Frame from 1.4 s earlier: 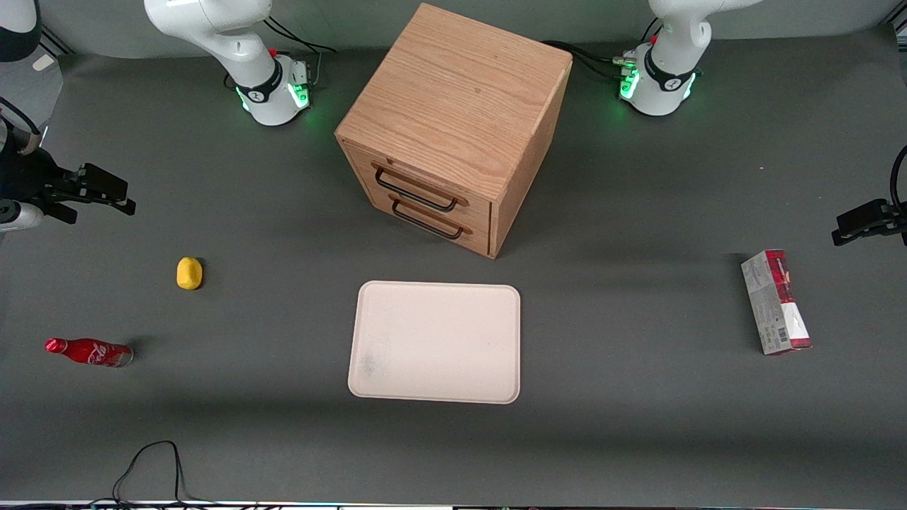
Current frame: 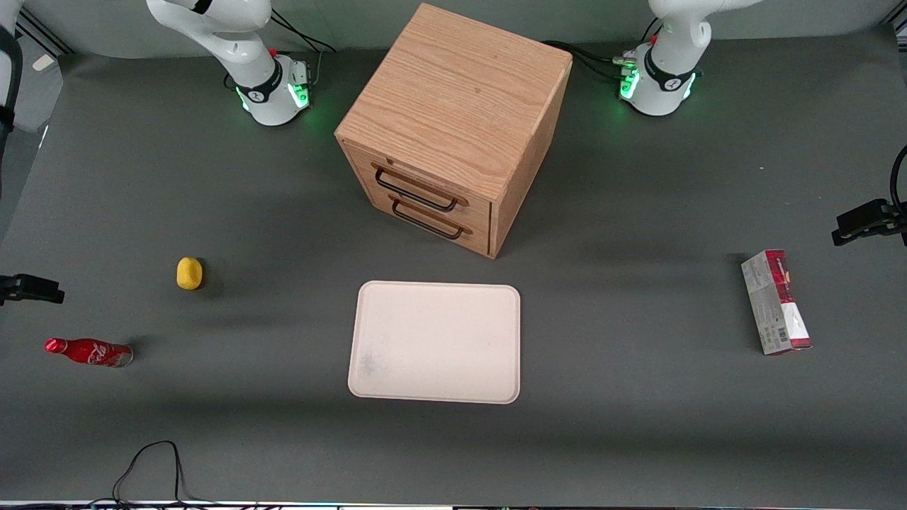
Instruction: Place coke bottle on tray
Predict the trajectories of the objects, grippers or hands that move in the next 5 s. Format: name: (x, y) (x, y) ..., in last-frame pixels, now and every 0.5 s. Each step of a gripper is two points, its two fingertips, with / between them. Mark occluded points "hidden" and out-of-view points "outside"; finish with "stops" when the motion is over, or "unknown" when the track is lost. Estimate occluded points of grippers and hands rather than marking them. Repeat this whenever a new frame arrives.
red coke bottle: (94, 353) (94, 353) (94, 353) (95, 353) (96, 353) (104, 355) (107, 340) (180, 317) (283, 305) (352, 349) (367, 362)
gripper: (8, 301)/(62, 299) (15, 334)/(60, 327) (42, 351)/(83, 343) (57, 356)/(83, 351) (64, 357)/(78, 354) (69, 359)/(83, 357) (70, 350)/(87, 348) (114, 307)/(133, 307) (249, 298)/(268, 299) (334, 350)/(350, 351) (347, 361)/(362, 362)

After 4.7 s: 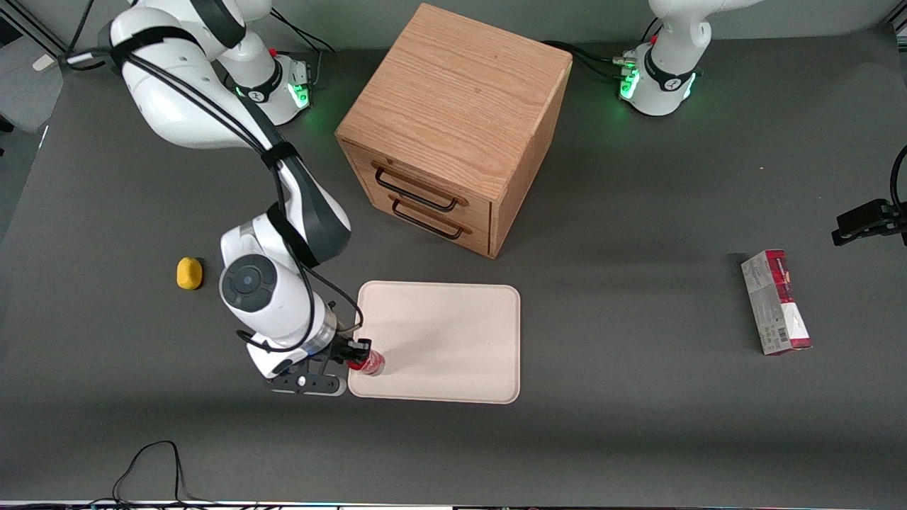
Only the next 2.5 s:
gripper: (343, 359)/(359, 360) (343, 364)/(367, 365) (322, 363)/(367, 363) (209, 312)/(261, 309) (97, 212)/(152, 206) (95, 194)/(149, 187)

